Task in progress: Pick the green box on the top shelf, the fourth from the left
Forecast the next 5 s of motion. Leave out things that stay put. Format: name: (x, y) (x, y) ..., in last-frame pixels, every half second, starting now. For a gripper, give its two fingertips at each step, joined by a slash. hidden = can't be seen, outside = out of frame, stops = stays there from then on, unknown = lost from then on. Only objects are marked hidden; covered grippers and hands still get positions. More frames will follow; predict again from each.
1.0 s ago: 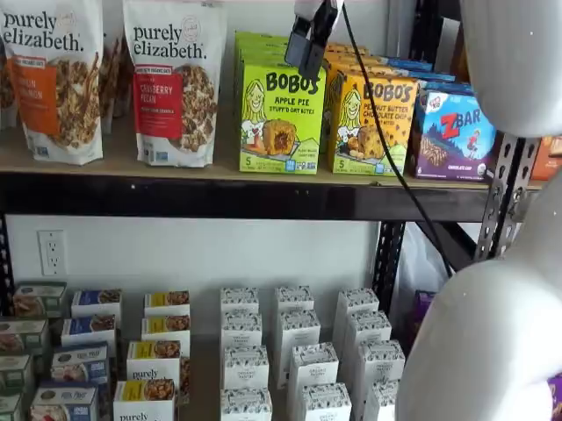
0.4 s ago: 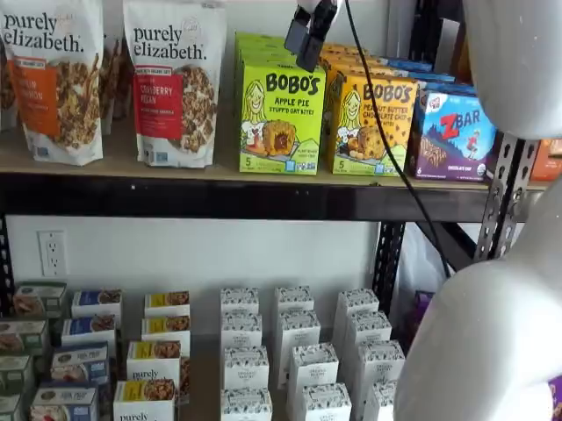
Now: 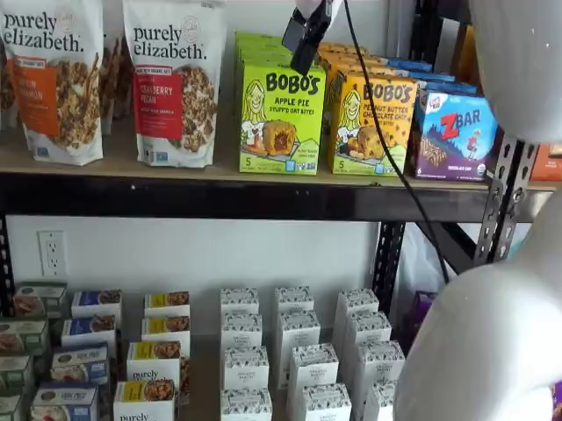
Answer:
robot gripper: (299, 72)/(289, 47) (299, 75)/(290, 51) (299, 87)/(288, 65) (296, 98)/(286, 76) (294, 103)/(285, 81) (293, 104)/(284, 82) (290, 107)/(284, 92) (289, 107)/(284, 96) (288, 106)/(284, 96) (288, 106)/(285, 95) (291, 103)/(286, 91)

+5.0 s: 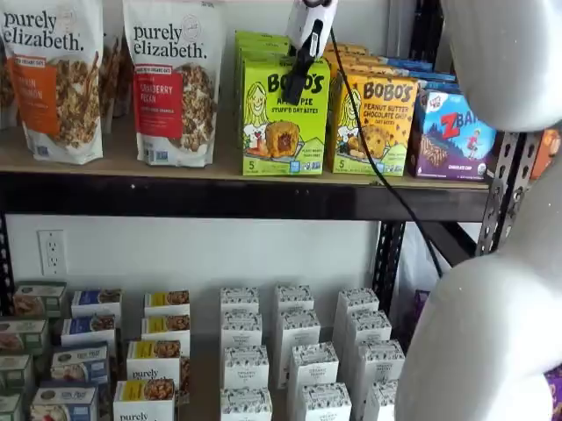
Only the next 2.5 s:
green Bobo's apple pie box: (284, 118) (285, 117) (291, 112) (299, 114) (307, 115) (321, 128)
robot gripper: (291, 103)/(286, 91) (292, 100)/(287, 89) (296, 95)/(292, 83) (305, 95)/(299, 83) (313, 95)/(307, 83) (327, 109)/(320, 97)

